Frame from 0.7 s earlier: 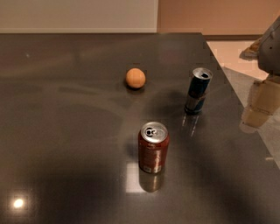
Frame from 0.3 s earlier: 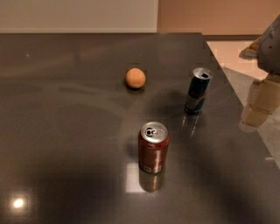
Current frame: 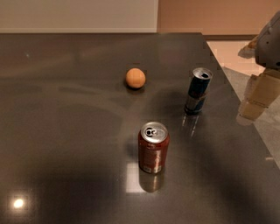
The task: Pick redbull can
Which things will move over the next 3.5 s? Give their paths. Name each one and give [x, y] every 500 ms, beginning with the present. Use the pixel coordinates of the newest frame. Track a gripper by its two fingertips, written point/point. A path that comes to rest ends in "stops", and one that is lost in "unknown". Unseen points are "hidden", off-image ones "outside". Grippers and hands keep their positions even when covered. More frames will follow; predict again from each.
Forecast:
blue and silver Red Bull can: [198, 91] [198, 91] [198, 91] [198, 91] [198, 91] [198, 91] [195, 86] [193, 81]
robot gripper: [243, 122]/[240, 53] [231, 112]/[231, 54] [219, 107]/[222, 56] [208, 106]/[213, 60] [198, 103]/[202, 68] [196, 96]/[200, 73] [193, 88]/[198, 69] [191, 82]/[196, 62]

